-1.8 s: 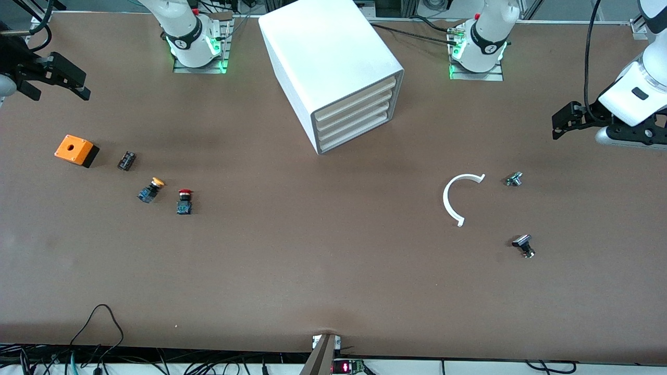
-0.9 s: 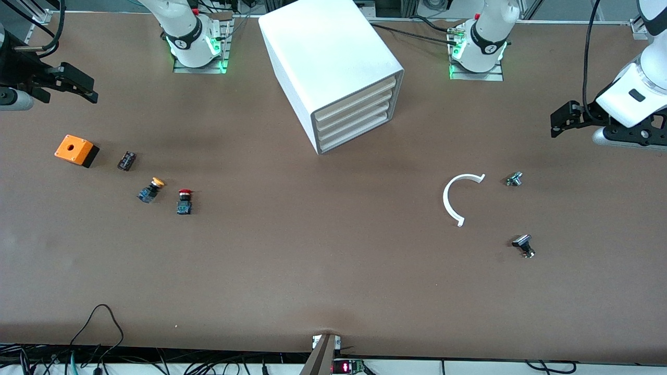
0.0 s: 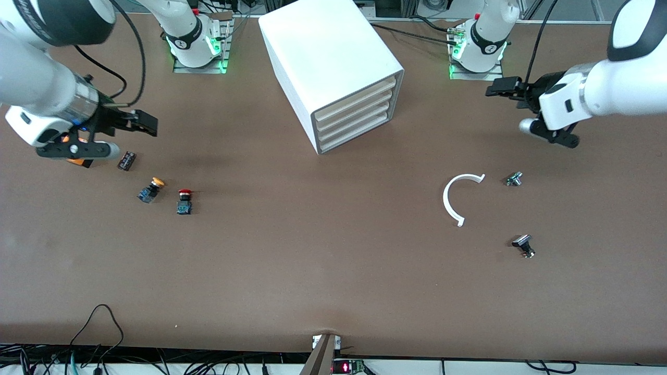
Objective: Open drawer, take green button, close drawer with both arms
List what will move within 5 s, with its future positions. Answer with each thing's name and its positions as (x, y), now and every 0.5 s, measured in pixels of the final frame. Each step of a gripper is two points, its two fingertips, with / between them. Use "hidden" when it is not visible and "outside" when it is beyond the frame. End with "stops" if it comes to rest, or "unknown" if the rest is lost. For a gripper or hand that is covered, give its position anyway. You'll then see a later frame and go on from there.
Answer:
white bottom drawer: (342, 111) (342, 111) (342, 111) (342, 111) (342, 111) (342, 111) (342, 111) (358, 129) (370, 143) stops
robot's left gripper: (488, 92)/(516, 104) (457, 128)/(466, 144) (416, 130)/(420, 145) (386, 124)/(388, 138) (377, 115)/(376, 127) (368, 111)/(368, 117) (368, 115)/(368, 117) (383, 139)/(384, 142) (401, 154)/(402, 158) (425, 156)/(435, 168) (487, 158)/(514, 171)
robot's right gripper: (115, 132)/(154, 133) (160, 159)/(196, 162) (202, 162)/(235, 169) (221, 162)/(253, 170) (249, 159)/(281, 168) (253, 163)/(285, 173) (254, 162)/(286, 173) (276, 163)/(307, 175) (313, 171)/(341, 185) (340, 157)/(367, 172) (354, 147)/(379, 162)

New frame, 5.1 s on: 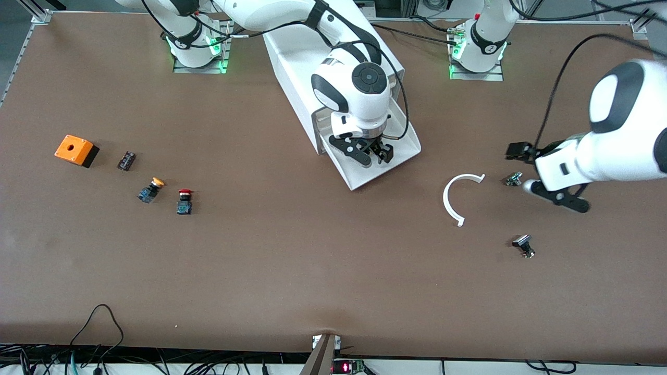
white bottom drawer: (370, 143) (370, 143) (370, 143) (370, 143) (370, 143) (370, 143) (370, 143) (370, 143) (352, 121) (343, 112) (342, 111)
green button: (365, 147) (365, 147) (365, 147) (363, 154) (331, 171) (274, 185) (232, 198) (209, 200) stops
robot's left gripper: (507, 156)/(539, 169) (533, 156)/(573, 169) (521, 163)/(560, 168) (521, 165)/(560, 168) (476, 196)/(509, 191) (413, 191)/(438, 180) (399, 182)/(422, 171) (387, 179)/(410, 166) (366, 153)/(390, 141) (353, 134)/(377, 125) (351, 131)/(375, 122)
robot's right gripper: (355, 146)/(379, 161) (356, 144)/(378, 160) (364, 145)/(374, 153) (354, 152)/(365, 160) (323, 170)/(337, 175) (260, 187)/(276, 186) (221, 205)/(235, 201) (200, 205)/(212, 201) (199, 200)/(212, 197) (187, 205)/(215, 197) (163, 196)/(195, 185)

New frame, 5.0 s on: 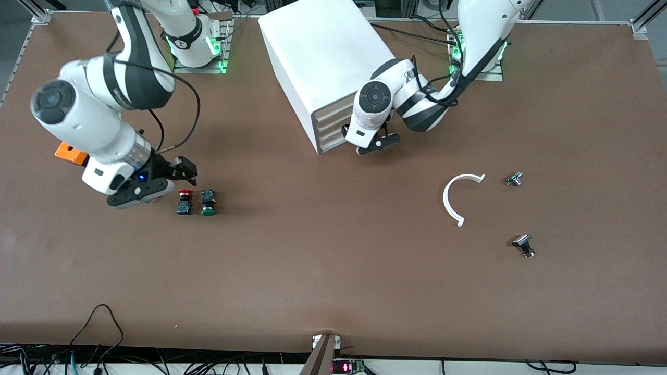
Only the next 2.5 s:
robot's left gripper: (352, 132)/(376, 123) (399, 164)/(429, 156) (485, 167)/(522, 169) (566, 151)/(609, 157) (557, 140)/(600, 143) (555, 137)/(599, 140)
robot's right gripper: (160, 194)/(193, 184) (117, 169)/(153, 160) (78, 143)/(118, 139) (70, 121)/(113, 121) (51, 115)/(94, 116) (47, 115)/(90, 116)

